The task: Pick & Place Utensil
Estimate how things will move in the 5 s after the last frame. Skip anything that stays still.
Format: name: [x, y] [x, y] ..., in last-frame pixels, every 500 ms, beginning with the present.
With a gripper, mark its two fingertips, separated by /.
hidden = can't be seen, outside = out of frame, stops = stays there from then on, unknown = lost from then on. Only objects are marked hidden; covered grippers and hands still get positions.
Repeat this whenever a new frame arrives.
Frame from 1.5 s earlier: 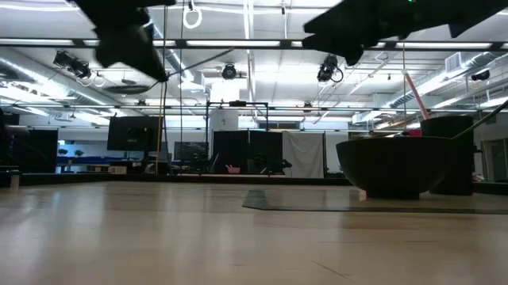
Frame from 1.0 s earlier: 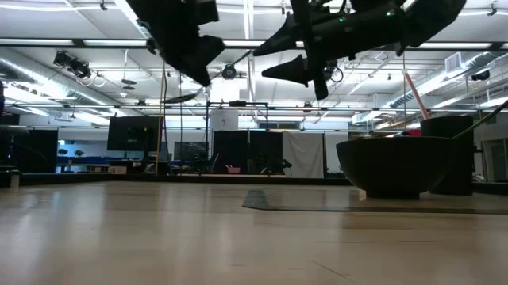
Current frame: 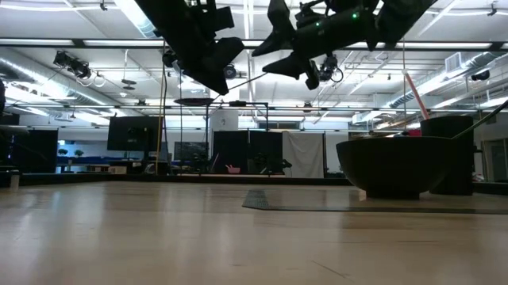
metal spoon: [221, 93] [225, 88] [230, 84] [233, 81] [232, 83] [258, 83] [319, 59] [327, 81] [335, 106] [342, 120] [349, 131]
robot's left gripper: [225, 91]/[226, 91] [226, 89]/[227, 90] [227, 87]/[229, 87] [234, 82]/[235, 82] [234, 83]/[236, 83] [223, 64]/[229, 64] [223, 42]/[229, 39] [224, 43]/[230, 40] [224, 43]/[230, 41] [225, 51]/[232, 49] [226, 52]/[232, 51]
robot's right gripper: [251, 53]/[261, 68] [255, 44]/[264, 60] [261, 49]/[270, 66] [262, 48]/[267, 60] [264, 54]/[265, 54] [278, 43]/[279, 44] [317, 10]/[317, 10] [304, 28]/[304, 28] [304, 67]/[304, 67] [316, 85]/[316, 85] [318, 99]/[318, 99]

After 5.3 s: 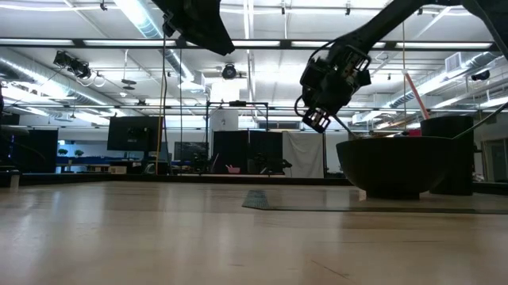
metal spoon: [353, 137] [354, 141] [355, 145] [355, 149] [356, 150] stops
robot's right gripper: [318, 102]/[318, 103] [318, 111]/[318, 111] [316, 111]/[315, 112] [314, 114]/[313, 115] [312, 114]/[311, 116] [314, 112]/[309, 118] [318, 125]/[313, 133] [321, 101]/[314, 112] [333, 37]/[325, 48] outside/[343, 9] outside

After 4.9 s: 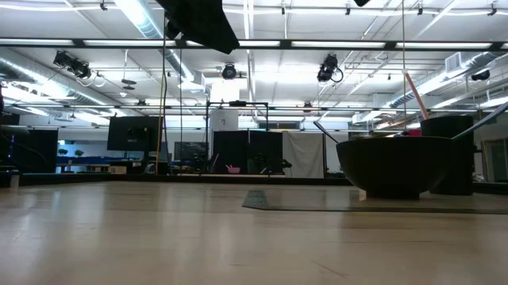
robot's left gripper: [230, 51]/[237, 47] [235, 45]/[241, 41] [228, 53]/[234, 50] [205, 47]/[208, 41] [169, 51]/[169, 44] [162, 62]/[159, 55] [160, 68]/[158, 61] [154, 75]/[149, 67] [149, 89]/[143, 83] [134, 68]/[126, 59] [119, 59]/[106, 48]
robot's right gripper: outside outside outside outside outside outside [437, 15]/[436, 15] [420, 42]/[419, 44] [427, 38]/[425, 40] stops

